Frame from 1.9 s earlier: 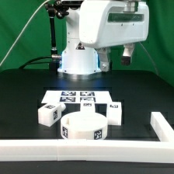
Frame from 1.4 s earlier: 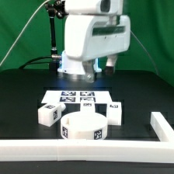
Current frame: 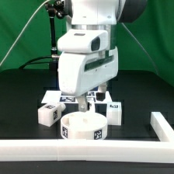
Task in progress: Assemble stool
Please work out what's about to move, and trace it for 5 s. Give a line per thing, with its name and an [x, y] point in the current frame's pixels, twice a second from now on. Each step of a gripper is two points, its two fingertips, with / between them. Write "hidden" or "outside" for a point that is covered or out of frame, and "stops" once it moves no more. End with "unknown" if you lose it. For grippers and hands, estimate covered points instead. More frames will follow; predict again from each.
round white stool seat: [84, 127] [84, 127] [84, 127] [84, 127] [84, 127] [83, 128] [92, 131] [113, 134] [130, 134] [137, 134] [136, 133]
gripper: [86, 110]/[99, 101] [87, 118]/[100, 108] [86, 122]/[99, 111] [86, 125]/[99, 114] [91, 121]/[94, 119] [92, 120]/[93, 120] [98, 123]/[98, 122] [121, 126]/[121, 126] [138, 126]/[139, 125] [143, 125]/[144, 124] [140, 127]/[146, 119]

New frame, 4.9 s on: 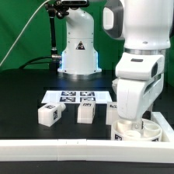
gripper: [141, 128]/[145, 122] [138, 112]/[147, 102] [102, 102]/[115, 94] [97, 103]/[114, 96] [94, 100]/[122, 97] [98, 99]/[128, 98] [99, 99]/[129, 100] [94, 106]/[123, 107] [98, 106]/[126, 106] [98, 106]/[126, 105] [102, 109]/[130, 108]

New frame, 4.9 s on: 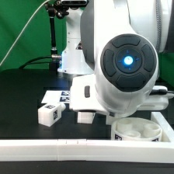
white stool leg: [114, 112] [114, 112] [114, 112] [114, 111] [115, 90] [119, 91] [122, 91] [122, 95] [122, 102] [129, 104] [133, 106]
gripper: [102, 109]/[129, 108] [101, 116]/[129, 115] [101, 118]/[128, 117] [108, 116]/[122, 116] [107, 93]/[123, 92] [108, 99]/[124, 97] [113, 90]/[131, 87] [112, 89]/[131, 86] [109, 92]/[128, 90] [124, 91]/[142, 89] [132, 93]/[150, 91]

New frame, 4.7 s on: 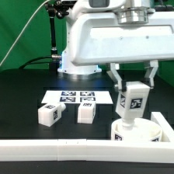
white stool leg: [132, 104] [134, 107] [135, 111] [135, 114] [134, 117] [133, 119] [132, 119] stops
gripper: [124, 91]/[143, 89] [132, 94]/[149, 92] [131, 98]/[148, 96] [129, 102]/[146, 100] [128, 107]/[145, 104] [127, 108]/[144, 106] [120, 104]/[153, 100] [119, 101]/[153, 97] [118, 103]/[151, 98] [123, 107]/[155, 100] [116, 109]/[148, 101]

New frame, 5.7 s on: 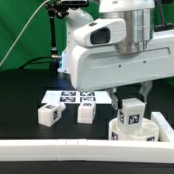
round white stool seat: [134, 132] [135, 132] [136, 132] [136, 132] [137, 133] [138, 133] stops
white stool leg: [130, 119] [135, 119] [140, 119] [145, 119] [148, 119] [150, 119] [152, 118] stops
gripper: [121, 108]/[138, 104] [121, 107]/[140, 106] [135, 106]/[153, 107] [139, 105]/[155, 108] [144, 105]/[155, 109] [155, 105]/[157, 111] [162, 104]/[157, 110] [166, 98]/[157, 109] [167, 93]/[160, 104] [163, 94]/outside [156, 94]/outside

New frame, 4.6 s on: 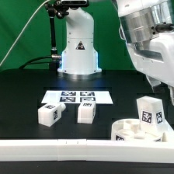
white stool leg: [151, 118] [151, 118] [151, 118] [151, 118] [151, 118] [151, 118] [150, 118] [150, 118] [154, 117] [156, 118] [157, 119]
gripper: [161, 94]/outside [154, 93]/outside [148, 95]/outside [152, 97]/outside [150, 102]/outside [145, 109]/[167, 101] [148, 113]/[163, 107] [149, 112]/[162, 108] [147, 111]/[165, 109] [148, 109]/[166, 111] [150, 109]/[165, 112]

